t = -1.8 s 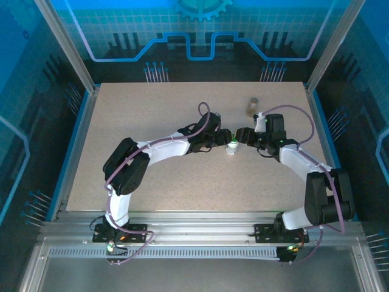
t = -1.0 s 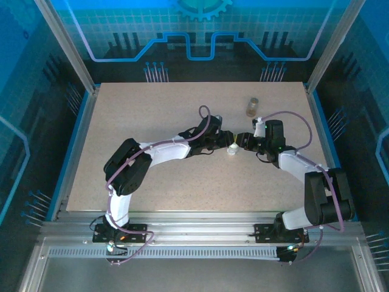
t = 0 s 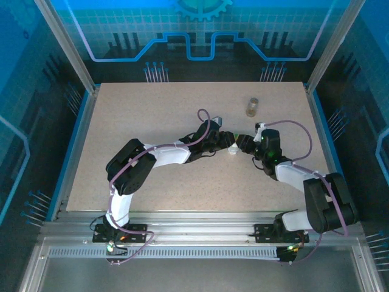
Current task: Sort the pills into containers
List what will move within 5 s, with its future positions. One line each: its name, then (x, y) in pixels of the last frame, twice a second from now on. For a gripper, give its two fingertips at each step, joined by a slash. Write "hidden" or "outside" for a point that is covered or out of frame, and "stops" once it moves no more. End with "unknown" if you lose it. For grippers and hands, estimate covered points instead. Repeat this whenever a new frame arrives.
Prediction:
white pill bottle with green cap: (234, 144) (234, 144) (234, 143) (233, 143) (233, 142) (232, 142) (231, 129) (228, 110) stops
robot's left gripper: (228, 142)/(233, 140) (228, 140)/(232, 138) (228, 139)/(232, 137) (225, 137)/(231, 135) (206, 131)/(217, 128) (172, 145)/(187, 146) (172, 146)/(186, 147) (169, 148)/(184, 149) (168, 147)/(183, 147) (171, 137)/(181, 135) (182, 132)/(190, 128)
robot's right gripper: (238, 139)/(242, 140) (237, 139)/(240, 140) (238, 139)/(241, 141) (240, 134)/(248, 136) (235, 128)/(253, 127) (226, 140)/(240, 137) (227, 131)/(236, 129) (221, 104)/(230, 101) (219, 110)/(233, 105) (225, 116)/(241, 112) (215, 139)/(226, 138)

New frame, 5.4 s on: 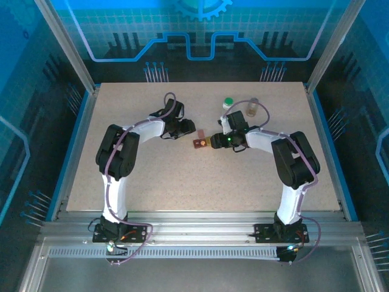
robot's left gripper: (184, 134)/(192, 131) (186, 135)/(194, 132) (191, 136)/(199, 133) (189, 135)/(197, 132) (193, 123)/(201, 120) (194, 130)/(203, 128) (193, 138)/(202, 137) (190, 141)/(201, 141) (192, 141)/(202, 140) (191, 142)/(201, 141) (191, 145)/(201, 142)

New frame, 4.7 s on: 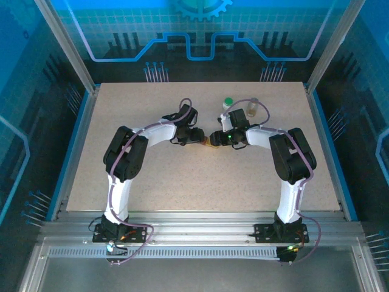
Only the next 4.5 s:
robot's left gripper: (191, 142)/(201, 141) (191, 144)/(202, 142) (192, 147)/(203, 144) (191, 144)/(203, 142) (179, 129)/(193, 127) (139, 140)/(161, 138) (113, 149)/(137, 144) (122, 143)/(144, 141) (120, 135)/(141, 133) (124, 137)/(144, 136)
robot's right gripper: (211, 141)/(219, 140) (212, 141)/(220, 140) (212, 141)/(220, 140) (212, 140)/(220, 140) (211, 134)/(219, 133) (234, 137)/(254, 131) (257, 148)/(279, 148) (255, 135)/(276, 134) (250, 142)/(270, 139) (252, 135)/(273, 133)

